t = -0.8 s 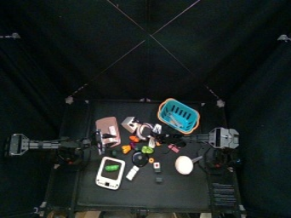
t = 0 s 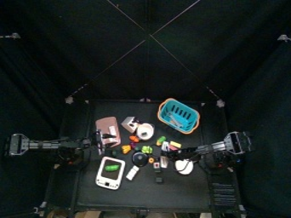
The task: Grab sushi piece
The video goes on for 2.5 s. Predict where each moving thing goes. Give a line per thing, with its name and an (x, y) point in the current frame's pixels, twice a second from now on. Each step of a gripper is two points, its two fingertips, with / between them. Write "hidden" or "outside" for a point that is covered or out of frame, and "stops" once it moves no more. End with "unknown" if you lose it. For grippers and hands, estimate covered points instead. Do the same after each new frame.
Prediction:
robot's right gripper: (152, 158)/(153, 150) (157, 169)/(157, 161) (159, 175)/(159, 167) stops

